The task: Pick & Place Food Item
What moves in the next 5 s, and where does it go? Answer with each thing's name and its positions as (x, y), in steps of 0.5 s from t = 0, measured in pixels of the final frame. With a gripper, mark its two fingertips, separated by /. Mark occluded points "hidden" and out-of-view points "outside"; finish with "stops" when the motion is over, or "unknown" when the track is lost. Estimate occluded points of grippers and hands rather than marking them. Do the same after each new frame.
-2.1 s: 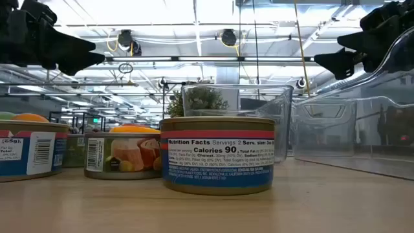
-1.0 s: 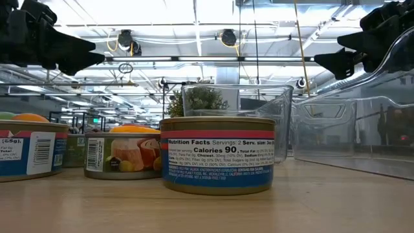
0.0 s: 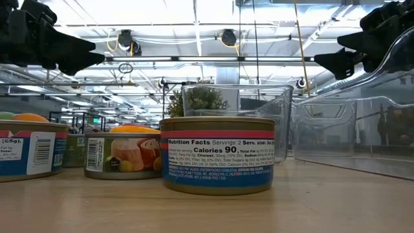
robot's left gripper: (105, 55)/(96, 44) (105, 55)/(96, 44) (105, 55)/(96, 44) (105, 55)/(96, 44) (105, 55)/(96, 44) (105, 55)/(96, 44) (105, 55)/(96, 44) (105, 55)/(96, 44) (105, 55)/(96, 44) (105, 47)/(95, 35) (104, 41)/(97, 17)

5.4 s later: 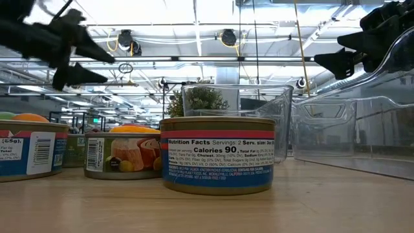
red bell pepper: (135, 137) (135, 137) (138, 136) (141, 135) (138, 134) (133, 122) (168, 63) (199, 38) (228, 21) (247, 18) (251, 13)
robot's left gripper: (111, 77)/(119, 59) (132, 103)/(152, 96) (130, 130)/(156, 128) (123, 136)/(149, 137) (125, 134)/(144, 138) (132, 112)/(148, 114) (163, 55)/(176, 51) (200, 30)/(208, 19) (225, 22)/(230, 7) (239, 19)/(244, 2) (240, 8)/outside
robot's right gripper: (336, 55)/(315, 69) (336, 56)/(315, 69) (336, 55)/(315, 69) (336, 56)/(315, 69) (336, 56)/(315, 69) (336, 56)/(315, 69) (336, 56)/(315, 69) (336, 56)/(315, 69) (334, 47)/(315, 69) (326, 31)/(312, 59) (339, 9)/(316, 42)

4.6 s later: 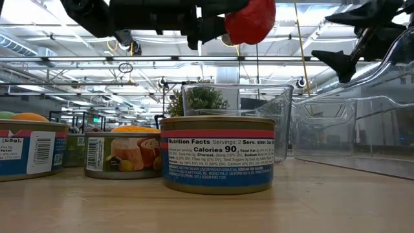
red bell pepper: (250, 19) (252, 12) (251, 18) (251, 22) (251, 24) (251, 26) (251, 27) (259, 35) (266, 72) (267, 109) (268, 125)
robot's left gripper: (239, 18)/outside (240, 9)/outside (240, 16)/(244, 0) (240, 21)/(243, 6) (241, 20)/(243, 5) (241, 23)/(243, 8) (240, 25)/(243, 9) (230, 10)/outside outside outside outside
robot's right gripper: (320, 36)/(311, 63) (344, 4)/(317, 38) outside/(297, 31) outside/(274, 11) outside/(260, 25) (267, 2)/(262, 16) (264, 13)/(264, 14) (269, 16)/(269, 17) (270, 50)/(270, 51) (269, 92)/(270, 92) (267, 110)/(268, 111)

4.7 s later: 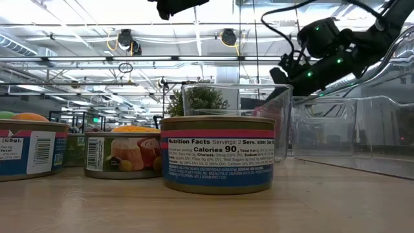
red bell pepper: (267, 120) (269, 129) (270, 134) stops
robot's left gripper: outside outside outside (192, 44)/(193, 25) (126, 104)/(146, 101) (91, 115)/(118, 117) (80, 137)/(108, 142) (98, 133)/(108, 136) (102, 136)/(104, 136) (93, 137)/(109, 140) (86, 148)/(103, 153)
robot's right gripper: (267, 100)/(268, 101) (266, 111)/(268, 111) (264, 95)/(268, 97) (276, 49)/(274, 57) (305, 16)/(294, 27) (301, 20)/(293, 32) stops

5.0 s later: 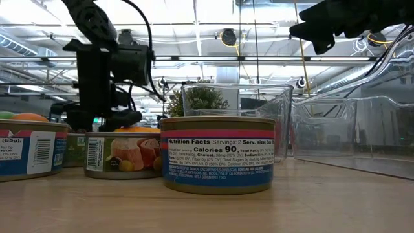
bunch of red grapes: hidden hidden (125, 93) (161, 67) (198, 41) (205, 36) (204, 36) (204, 35) (219, 34) (259, 31) (288, 45)
robot's left gripper: (86, 148)/(103, 153) (100, 131)/(101, 131) (144, 75)/(145, 74) outside (211, 15)/(211, 13) (211, 14)/(212, 13) (211, 14)/(212, 13) (211, 16)/(211, 13) (211, 16)/(211, 13) outside outside
robot's right gripper: (301, 18)/(292, 30) (301, 18)/(292, 30) (301, 18)/(292, 30) (287, 1)/(278, 16) outside/(261, 5) outside/(245, 9) (245, 6)/(243, 15) (244, 8)/(243, 13) (245, 6)/(245, 7) (258, 4)/(258, 5) (295, 6)/(295, 6)

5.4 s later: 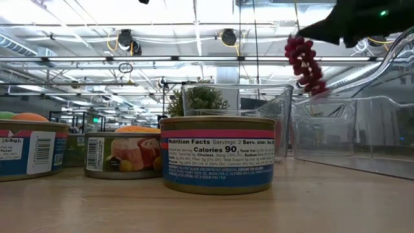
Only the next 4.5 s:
bunch of red grapes: (306, 65) (293, 103) (299, 125) (302, 138) stops
robot's left gripper: outside outside outside outside outside outside (136, 16)/(130, 4) (111, 27)/(98, 15) outside (120, 19)/(114, 3)
robot's right gripper: (301, 32)/(301, 32) (296, 69)/(296, 69) (298, 81)/(298, 81) (291, 68)/(297, 69) (306, 14)/(300, 26) outside/(313, 3) outside outside/(309, 7) outside/(307, 11) outside/(307, 11)

